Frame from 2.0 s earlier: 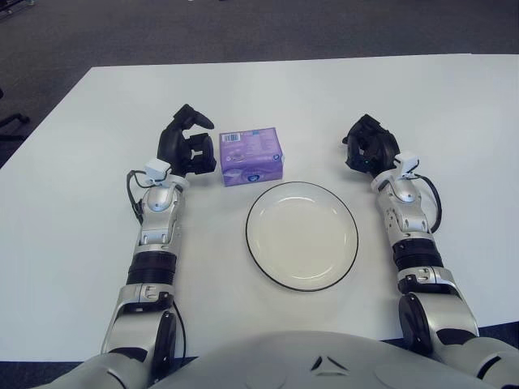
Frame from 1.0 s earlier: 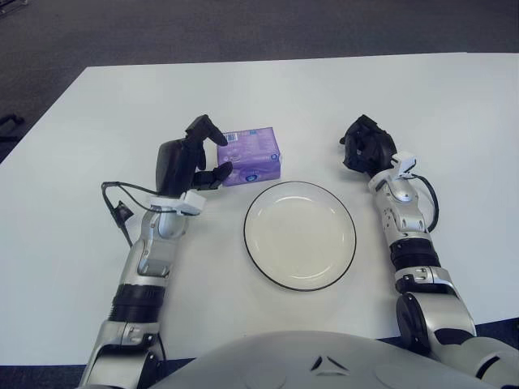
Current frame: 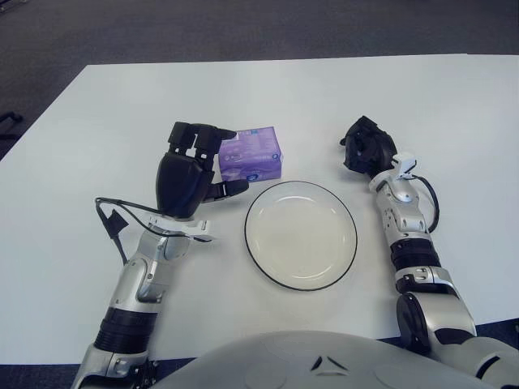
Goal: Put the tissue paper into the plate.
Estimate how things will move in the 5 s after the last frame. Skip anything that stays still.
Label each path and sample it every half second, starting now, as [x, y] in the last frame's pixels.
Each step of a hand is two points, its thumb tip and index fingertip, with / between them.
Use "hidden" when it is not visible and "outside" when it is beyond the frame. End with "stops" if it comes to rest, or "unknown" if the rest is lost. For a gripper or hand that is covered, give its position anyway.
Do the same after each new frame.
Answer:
purple tissue pack: [250, 155] [252, 155] [253, 155] [253, 155] [253, 155] [253, 155] [253, 156] [253, 155] [255, 154] [254, 148] [250, 142]
left robot hand: [248, 185]/[236, 134] [256, 188]/[248, 127] [262, 177]/[261, 112] [261, 161]/[266, 93] [263, 154]/[271, 90] [265, 158]/[281, 104] [264, 165]/[283, 118] [263, 170]/[281, 128] [265, 172]/[280, 129] [265, 171]/[277, 123] [261, 171]/[272, 117]

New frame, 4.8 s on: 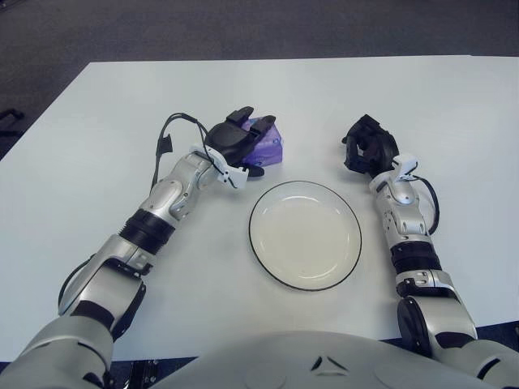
purple tissue pack: [252, 143] [247, 139] [243, 139] [238, 139] [228, 138] [242, 113] [263, 134] [284, 155] [304, 176] [300, 192] [298, 205]
left robot hand: [264, 173]/[275, 118] [258, 169]/[268, 115] [258, 162]/[264, 121] [254, 159]/[262, 122] [244, 153]/[254, 125] [257, 138]/[268, 102] [269, 159]/[287, 123] [281, 179]/[305, 144] [293, 200]/[324, 165] [286, 213]/[319, 184] [283, 226]/[320, 196]

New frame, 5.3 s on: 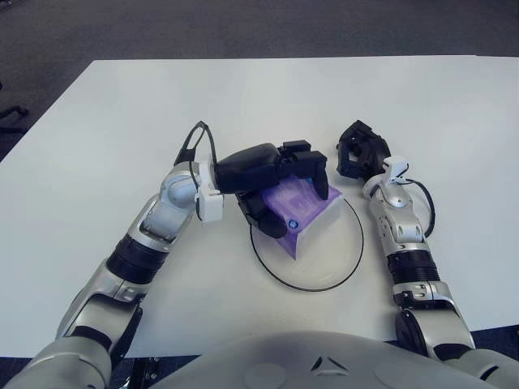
purple tissue pack: [298, 211] [298, 222] stops
left robot hand: [285, 233]/[325, 199] [289, 230]/[356, 184] [289, 221]/[364, 166] [275, 205]/[352, 144] [245, 173]/[302, 109] [203, 186]/[265, 103] [197, 191]/[259, 110] [194, 173]/[245, 110] [185, 131]/[208, 113] [194, 126]/[203, 119] [199, 129]/[205, 123]

